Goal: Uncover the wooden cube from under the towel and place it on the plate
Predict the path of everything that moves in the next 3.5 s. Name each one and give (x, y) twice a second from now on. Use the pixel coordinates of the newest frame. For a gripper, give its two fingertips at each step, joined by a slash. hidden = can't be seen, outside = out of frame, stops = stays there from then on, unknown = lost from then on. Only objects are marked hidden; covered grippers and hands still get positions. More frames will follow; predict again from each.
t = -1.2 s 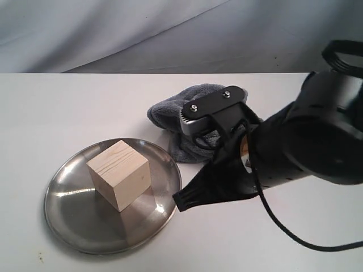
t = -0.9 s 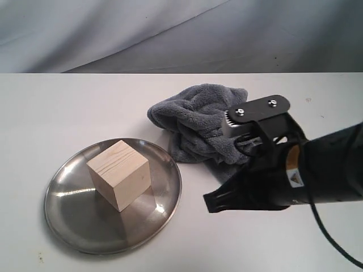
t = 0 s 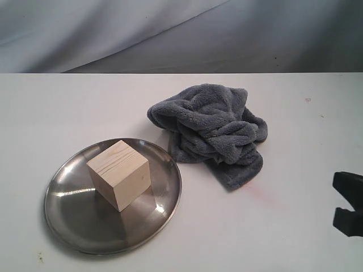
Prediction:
robot's right gripper: (339, 180)/(339, 180) outside outside stops

